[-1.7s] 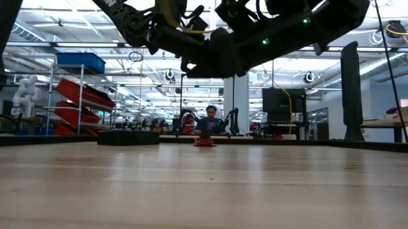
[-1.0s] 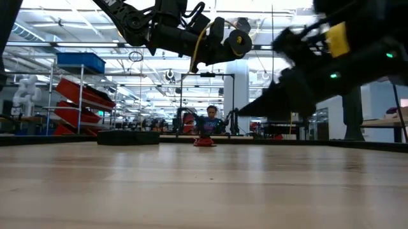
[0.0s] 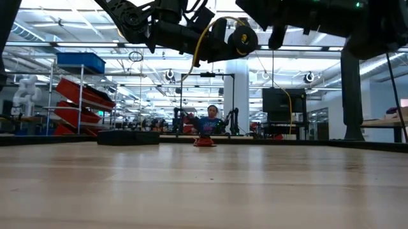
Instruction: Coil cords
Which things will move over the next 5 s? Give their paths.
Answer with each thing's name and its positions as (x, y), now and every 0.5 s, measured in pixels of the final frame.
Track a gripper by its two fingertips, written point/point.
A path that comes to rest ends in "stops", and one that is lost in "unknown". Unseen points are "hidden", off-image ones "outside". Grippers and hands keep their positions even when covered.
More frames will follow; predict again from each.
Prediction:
yellow cord: (209, 37) (208, 37) (208, 37) (210, 46) (208, 42) (207, 42) (206, 41) (206, 41) (210, 40) stops
robot's right gripper: outside/(237, 2) (233, 6)/(235, 13) (232, 11)/(234, 18) (214, 14)/(216, 20) (219, 19)/(221, 25) (228, 19)/(228, 23) (223, 18)/(224, 22) (222, 25)/(222, 25) (234, 47)/(234, 47) (237, 43)/(237, 43) (232, 32)/(232, 32)

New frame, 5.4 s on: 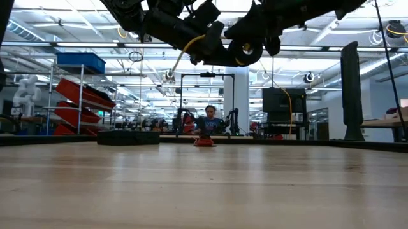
black spool: (245, 50) (245, 50) (244, 49) (243, 50) (243, 49) (245, 46) (247, 43) (248, 43) (250, 48) (250, 36) (250, 39)
yellow cord: (209, 43) (210, 42) (208, 44) (205, 50) (209, 46) (215, 43) (221, 39) (233, 54) (256, 80) (224, 60) (226, 73)
robot's left gripper: (238, 63)/(238, 63) (238, 63)/(238, 63) (237, 62)/(237, 62) (235, 61)/(235, 61) (236, 58)/(236, 58) (239, 57)/(239, 57) (243, 53)/(243, 53) (243, 55)/(243, 55) (242, 59)/(242, 59) (243, 54)/(243, 54) (242, 56)/(242, 56)
robot's right gripper: (227, 37)/(227, 37) (231, 49)/(231, 49) (230, 47)/(230, 47) (229, 46)/(229, 46) (231, 57)/(231, 57) (233, 58)/(233, 58) (238, 65)/(238, 65) (248, 70)/(248, 70) (261, 79)/(261, 79) (267, 95)/(268, 94) (263, 94)/(264, 95)

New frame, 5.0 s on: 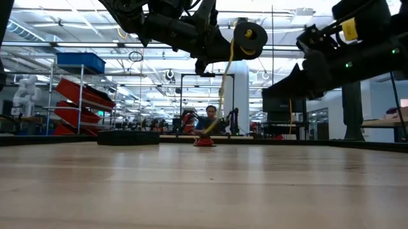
black spool: (250, 39) (250, 38) (252, 36) (253, 35) (254, 35) (239, 56) (224, 81) (217, 95) (219, 83) (225, 78) (232, 66)
yellow cord: (226, 73) (227, 74) (227, 72) (228, 72) (230, 70) (233, 87) (238, 99) (234, 94) (219, 87) (218, 85) (223, 74)
robot's left gripper: (242, 56)/(242, 56) (243, 55)/(243, 55) (244, 54)/(244, 54) (244, 53)/(244, 53) (244, 53)/(244, 53) (231, 71)/(231, 71) (209, 99)/(209, 99) (203, 106)/(203, 106) (209, 90)/(209, 90) (215, 86)/(215, 86) (227, 78)/(227, 78)
robot's right gripper: (263, 94)/(264, 95) (224, 100)/(226, 98) (221, 96)/(224, 95) (221, 97)/(224, 96) (218, 92)/(219, 92) (228, 106)/(228, 106) (247, 107)/(247, 107) (236, 83)/(236, 83) (212, 66)/(212, 66) (211, 74)/(211, 74) (216, 67)/(216, 67)

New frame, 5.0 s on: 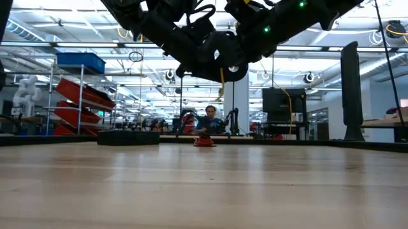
black spool: (232, 66) (235, 59) (236, 52) (239, 44) (243, 38) (245, 38) (247, 45) (247, 51) (249, 29) (251, 9) (250, 1)
yellow cord: (223, 74) (243, 66) (250, 60) (244, 45) (231, 25) (228, 23) (227, 29) (242, 38) (247, 24) (252, 9) (251, 8)
robot's left gripper: (227, 78)/(227, 78) (232, 73)/(232, 73) (236, 66)/(236, 66) (239, 62)/(239, 62) (242, 55)/(242, 55) (242, 55)/(242, 55) (239, 62)/(240, 62) (238, 67)/(238, 67) (246, 46)/(246, 46) (251, 28)/(251, 28) (251, 17)/(251, 17)
robot's right gripper: (216, 67)/(216, 67) (219, 62)/(221, 62) (220, 61)/(221, 60) (220, 57)/(222, 56) (224, 65)/(226, 63) (223, 66)/(224, 66) (222, 84)/(223, 84) (227, 98)/(228, 97) (237, 99)/(238, 99) (249, 83)/(250, 82) (266, 32)/(266, 32)

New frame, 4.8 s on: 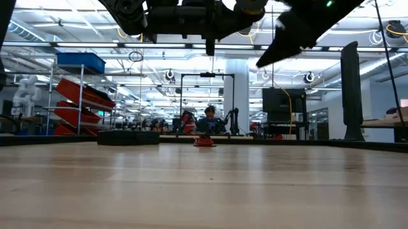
black spool: (251, 2) (249, 0) (249, 0) (249, 0) (249, 0) (250, 1) (250, 1) (250, 1) (251, 2) (252, 5) (252, 17)
yellow cord: (252, 9) (251, 8) (251, 7) (251, 7) (251, 7) (251, 8) (251, 9) (251, 9) (248, 10) (243, 13) (245, 27)
robot's left gripper: (251, 20)/(251, 20) (250, 17)/(250, 17) (251, 15)/(251, 15) (251, 16)/(251, 16) (251, 16)/(251, 16) (251, 18)/(251, 18) (251, 18)/(251, 18) (251, 19)/(251, 19) (251, 22)/(251, 22) (251, 25)/(251, 25) (251, 33)/(251, 33)
robot's right gripper: (259, 65)/(260, 65) outside outside outside outside outside outside outside outside (250, 5)/(250, 5) (260, 24)/(260, 24)

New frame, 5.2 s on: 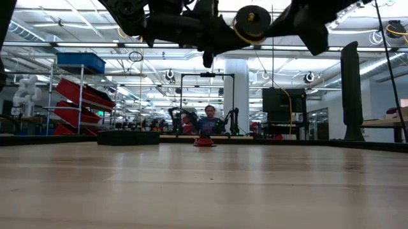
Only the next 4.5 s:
black spool: (252, 24) (243, 56) (233, 80) (226, 105) (224, 128) (223, 132) (233, 123) (234, 119) (232, 124) (232, 133)
yellow cord: (248, 35) (250, 63) (238, 79) (227, 103) (224, 127) (224, 132) (233, 122) (234, 117) (233, 120) (234, 128)
robot's left gripper: (250, 43)/(250, 43) (236, 77)/(236, 77) (223, 94)/(223, 94) (218, 120)/(218, 120) (214, 140)/(214, 140) (215, 141)/(215, 141) (225, 134)/(225, 134) (223, 128)/(223, 128) (220, 139)/(220, 139) (223, 142)/(223, 142)
robot's right gripper: (267, 33)/(267, 33) (273, 47)/(273, 47) (253, 60)/(253, 60) (233, 85)/(233, 85) (226, 113)/(226, 113) (225, 115)/(225, 115) (236, 106)/(236, 105) (245, 109)/(245, 108) (246, 113)/(246, 112) (253, 118)/(253, 116)

